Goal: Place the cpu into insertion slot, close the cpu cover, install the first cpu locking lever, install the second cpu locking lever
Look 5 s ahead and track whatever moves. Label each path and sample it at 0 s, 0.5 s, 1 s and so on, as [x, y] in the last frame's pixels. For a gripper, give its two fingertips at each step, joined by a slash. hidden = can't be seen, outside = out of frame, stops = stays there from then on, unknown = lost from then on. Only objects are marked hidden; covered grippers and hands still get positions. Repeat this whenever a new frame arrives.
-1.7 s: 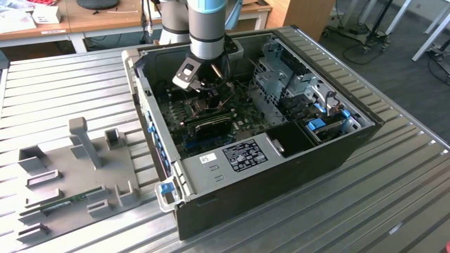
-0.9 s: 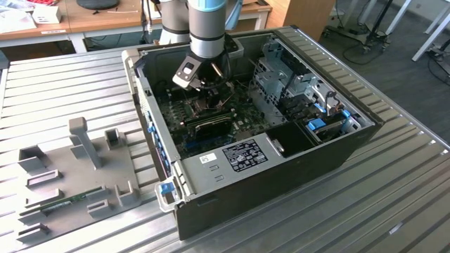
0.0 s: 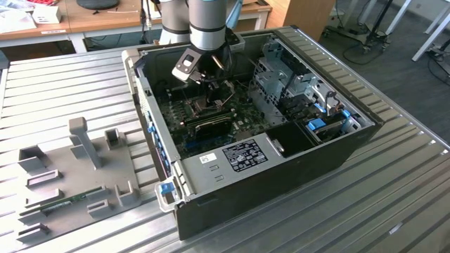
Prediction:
gripper: [211, 106]/[204, 94] [211, 104]/[205, 92] [211, 103]/[205, 92] [211, 103]/[205, 91] [211, 102]/[205, 91] [211, 102]/[205, 91] [211, 101]/[205, 90] [211, 101]/[205, 90] [211, 101]/[205, 90] [210, 99]/[206, 93] [208, 97]/[207, 95]

